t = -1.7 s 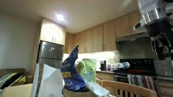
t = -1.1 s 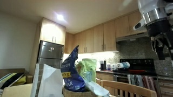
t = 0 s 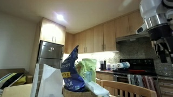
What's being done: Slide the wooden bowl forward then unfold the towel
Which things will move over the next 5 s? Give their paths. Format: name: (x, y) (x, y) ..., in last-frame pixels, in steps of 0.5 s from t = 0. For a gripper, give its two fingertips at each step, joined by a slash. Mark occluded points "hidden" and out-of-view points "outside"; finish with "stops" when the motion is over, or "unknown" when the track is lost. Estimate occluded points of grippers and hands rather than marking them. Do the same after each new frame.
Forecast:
gripper: (164, 63)/outside (162, 69)/outside (152, 70)/(164, 74) (138, 66)/(143, 68) (139, 68)/(145, 71) (137, 80)/(141, 86) (129, 87)/(129, 93) (124, 94)/outside (118, 95)/(118, 96) (114, 96)/(114, 96) outside

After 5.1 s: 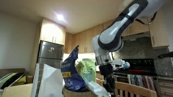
wooden bowl: (81, 93) (81, 93) (81, 93) (80, 93) (79, 92) (78, 92) (78, 92) (78, 92) (77, 92) (75, 91) (73, 91)
blue chip bag: (72, 74) (72, 74) (72, 74) (72, 73) (70, 73) (69, 72) (71, 73) (70, 73) (69, 73) (67, 72) (65, 72)
light green snack bag: (87, 72) (87, 72) (87, 72) (87, 72) (85, 72) (84, 72) (85, 72) (84, 72) (83, 72) (82, 72) (80, 72)
small white wrapper: (96, 88) (95, 88) (93, 86) (91, 85) (89, 83) (88, 82) (88, 83) (88, 83) (86, 83) (83, 82) hidden

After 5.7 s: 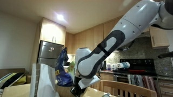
gripper: outside outside (74, 96)/(74, 96) outside (78, 96)/(78, 96) (84, 94)/(84, 94) (86, 96)/(86, 96) outside (92, 96)/(92, 96) (93, 94)/(93, 94) (93, 94)/(93, 94)

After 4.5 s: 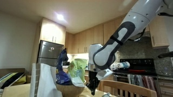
gripper: (93, 94)/(93, 94) (93, 94)/(93, 94) (100, 89)/(97, 91) (109, 91)/(103, 96) outside outside outside outside stops

